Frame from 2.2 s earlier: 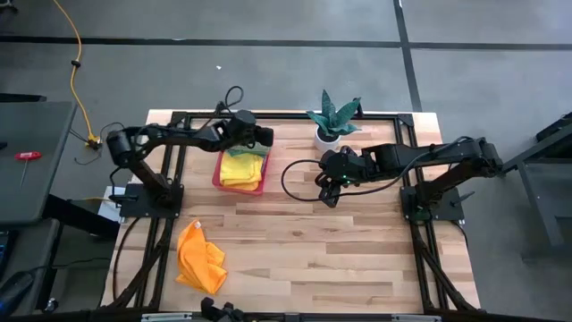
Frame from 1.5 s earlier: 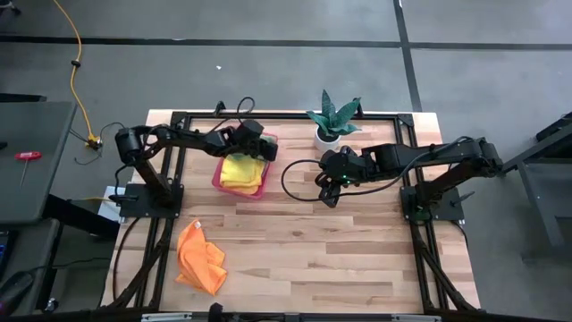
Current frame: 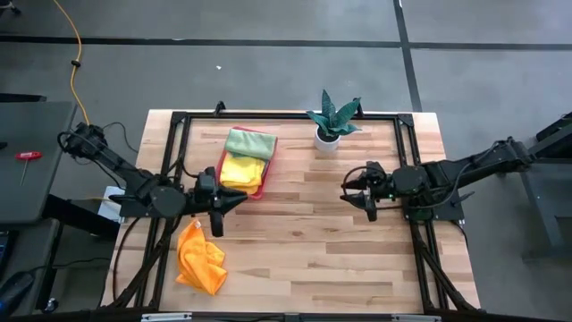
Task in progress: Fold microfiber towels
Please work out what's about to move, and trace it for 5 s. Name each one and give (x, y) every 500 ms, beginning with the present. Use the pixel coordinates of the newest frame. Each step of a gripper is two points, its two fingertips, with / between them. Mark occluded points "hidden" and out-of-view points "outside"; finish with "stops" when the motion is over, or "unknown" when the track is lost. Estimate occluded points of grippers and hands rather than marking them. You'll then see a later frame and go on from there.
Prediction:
orange microfiber towel: (199, 259) (199, 259) (199, 259) (199, 259) (207, 254) (214, 249) (229, 241) (274, 228) (319, 214) (327, 213) (326, 216)
robot's left gripper: (248, 194)/(248, 197) (241, 186)/(244, 200) (212, 204)/(215, 215) (197, 214)/(202, 223) (193, 215)/(197, 224) (205, 218)/(205, 218) (261, 204)/(261, 204) (325, 217)/(325, 217) (340, 174)/(340, 174) (328, 194)/(328, 194) (314, 202)/(314, 202)
robot's right gripper: (340, 197)/(341, 187) (337, 193)/(337, 182) (331, 194)/(332, 183) (329, 195)/(330, 184) (329, 195)/(330, 184) (329, 194)/(330, 183) (329, 194)/(330, 183) (343, 224)/(342, 216) (362, 240)/(361, 231) (356, 214)/(360, 204) (357, 205)/(360, 196)

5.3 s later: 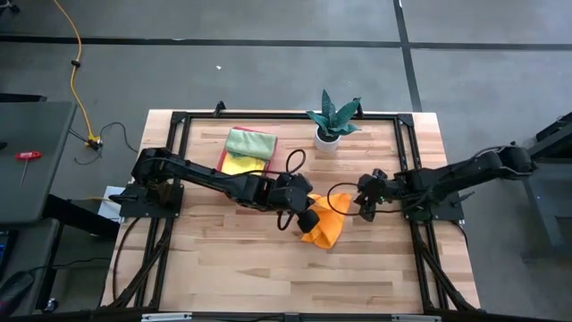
orange microfiber towel: (325, 218) (325, 219) (325, 218) (323, 210) (326, 193) (329, 175) (326, 166) (317, 199) (310, 228) (308, 249) (308, 252)
robot's left gripper: (314, 202)/(314, 202) (314, 204)/(314, 204) (311, 203)/(311, 203) (292, 187)/(292, 187) (276, 165)/(276, 165) (284, 142)/(284, 142) (284, 140)/(284, 140) (279, 225)/(279, 225) (264, 254)/(264, 254) (262, 284)/(262, 284) (265, 251)/(265, 251)
robot's right gripper: (354, 202)/(357, 193) (350, 202)/(352, 193) (349, 201)/(349, 200) (353, 190)/(353, 190) (365, 177)/(365, 177) (387, 154)/(387, 154) (387, 158)/(387, 158) (372, 222)/(372, 222) (360, 270)/(360, 270) (369, 290)/(369, 290) (359, 254)/(359, 254)

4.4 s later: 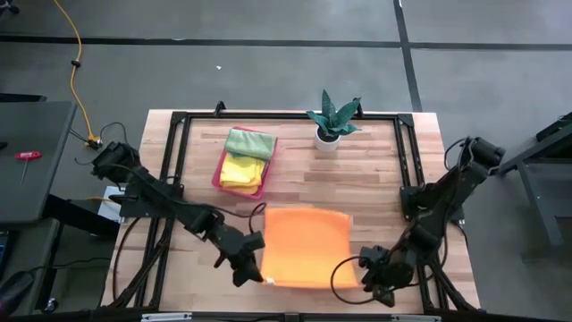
robot's left gripper: (259, 283)/(259, 283) (269, 256)/(269, 256) (261, 239)/(261, 239) (262, 236)/(262, 236) (263, 232)/(263, 233) (257, 222)/(262, 227) (266, 226)/(271, 234) (273, 256)/(273, 256) (266, 247)/(266, 247) (270, 238)/(270, 238) (263, 250)/(263, 250)
robot's right gripper: (366, 291)/(366, 291) (362, 260)/(362, 260) (354, 240)/(354, 240) (351, 235)/(351, 235) (350, 234)/(351, 234) (347, 230)/(353, 225) (357, 219)/(363, 212) (351, 244)/(352, 243) (342, 252)/(342, 252) (341, 258)/(341, 258) (355, 240)/(355, 240)

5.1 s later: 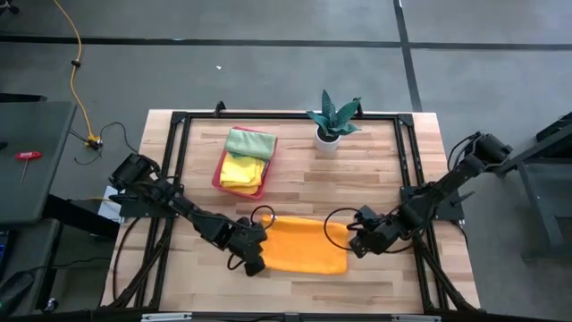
robot's left gripper: (262, 251)/(262, 251) (255, 256)/(255, 257) (258, 255)/(254, 268) (260, 261)/(255, 274) (263, 258)/(260, 268) (259, 262)/(259, 263) (258, 264)/(258, 264) (258, 265)/(258, 265) (250, 270)/(250, 270) (255, 257)/(255, 257) (256, 252)/(256, 252)
robot's right gripper: (354, 241)/(354, 241) (342, 265)/(343, 257) (347, 279)/(345, 264) (347, 278)/(347, 263) (346, 278)/(347, 262) (345, 271)/(346, 258) (343, 279)/(341, 266) (343, 275)/(342, 269) (342, 279)/(342, 279) (342, 265)/(342, 265) (342, 261)/(342, 261)

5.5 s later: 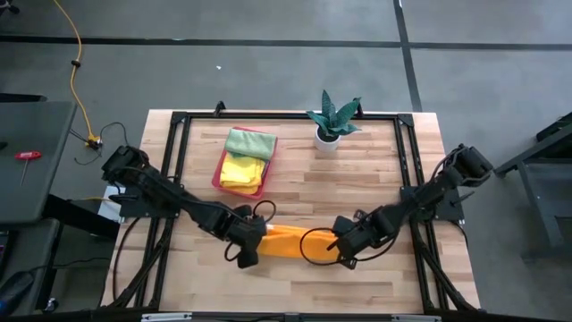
orange microfiber towel: (299, 242) (301, 241) (302, 241) (302, 241) (303, 241) (303, 241) (303, 241) (303, 241) (304, 241) (317, 240) (335, 238)
robot's left gripper: (258, 242)/(258, 242) (261, 231)/(261, 231) (261, 230)/(261, 230) (261, 226)/(262, 230) (253, 215)/(256, 226) (257, 222)/(259, 235) (256, 233)/(256, 238) (247, 231)/(252, 233) (247, 229)/(252, 231) (247, 229)/(252, 230) (251, 231)/(256, 233)
robot's right gripper: (343, 244)/(343, 244) (344, 239)/(344, 239) (346, 239)/(346, 239) (344, 240)/(347, 236) (348, 237)/(354, 228) (358, 243)/(364, 237) (349, 249)/(356, 248) (341, 246)/(348, 246) (333, 243)/(340, 245) (347, 242)/(347, 242) (375, 230)/(375, 230)

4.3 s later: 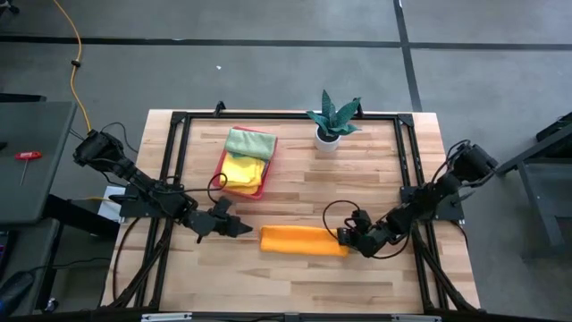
orange microfiber towel: (305, 241) (336, 238) (334, 238) (332, 238) (331, 238) (322, 239) (318, 240) stops
robot's left gripper: (247, 229)/(252, 230) (247, 229)/(253, 230) (275, 235)/(278, 238) (297, 249)/(297, 249) (298, 248)/(298, 248) (297, 248)/(297, 248) (297, 248)/(297, 248) (297, 248)/(297, 248) (297, 248)/(297, 248) (297, 246)/(297, 246) (288, 242)/(288, 242)
robot's right gripper: (339, 241)/(340, 241) (371, 234)/(371, 234) (370, 233)/(370, 233) (363, 235)/(363, 235) (354, 236)/(354, 236) (334, 235)/(334, 235) (318, 240)/(318, 240) (311, 242)/(311, 242) (308, 242)/(314, 242) (320, 222)/(328, 220) (331, 224)/(337, 220)

